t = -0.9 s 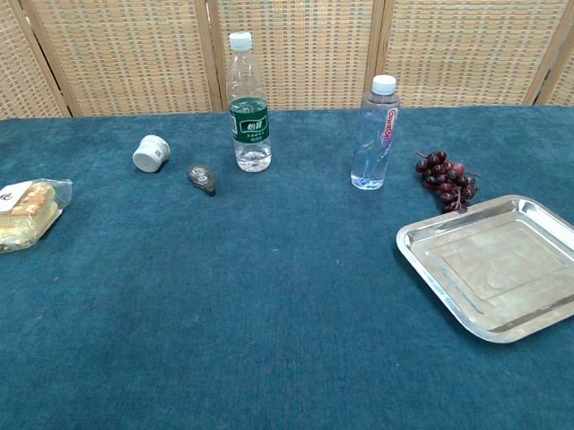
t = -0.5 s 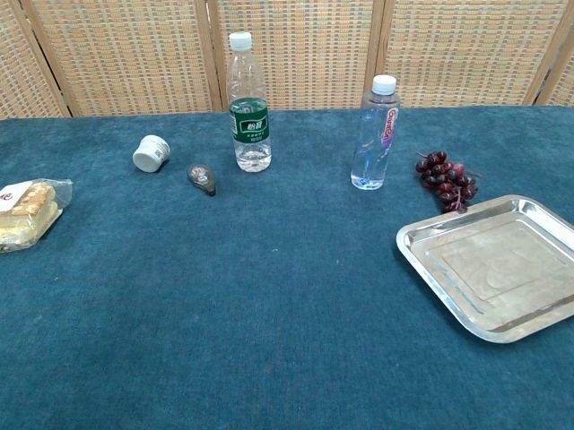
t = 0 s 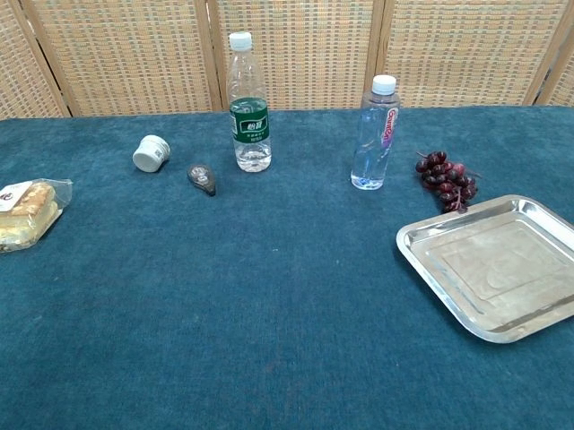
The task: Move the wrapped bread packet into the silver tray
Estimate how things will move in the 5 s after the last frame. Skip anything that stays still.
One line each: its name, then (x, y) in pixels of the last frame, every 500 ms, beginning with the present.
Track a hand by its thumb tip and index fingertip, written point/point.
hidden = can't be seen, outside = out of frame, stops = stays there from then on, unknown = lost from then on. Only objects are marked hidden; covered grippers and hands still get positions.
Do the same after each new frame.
wrapped bread packet: (24, 215) (23, 210) (94, 190) (227, 263) (254, 286) (252, 287) (250, 286) (250, 290) (289, 260) (425, 219) (492, 233)
left robot hand: outside (0, 226)/(31, 178) (67, 206)/(105, 154) (190, 264)/(243, 190) (102, 191)/(144, 91) outside outside outside outside outside outside
right robot hand: outside outside outside outside outside (535, 255)/(417, 169) (403, 302)/(276, 265) (325, 319)/(220, 307) (328, 281)/(261, 269) (450, 241)/(398, 225) (534, 214)/(446, 169)

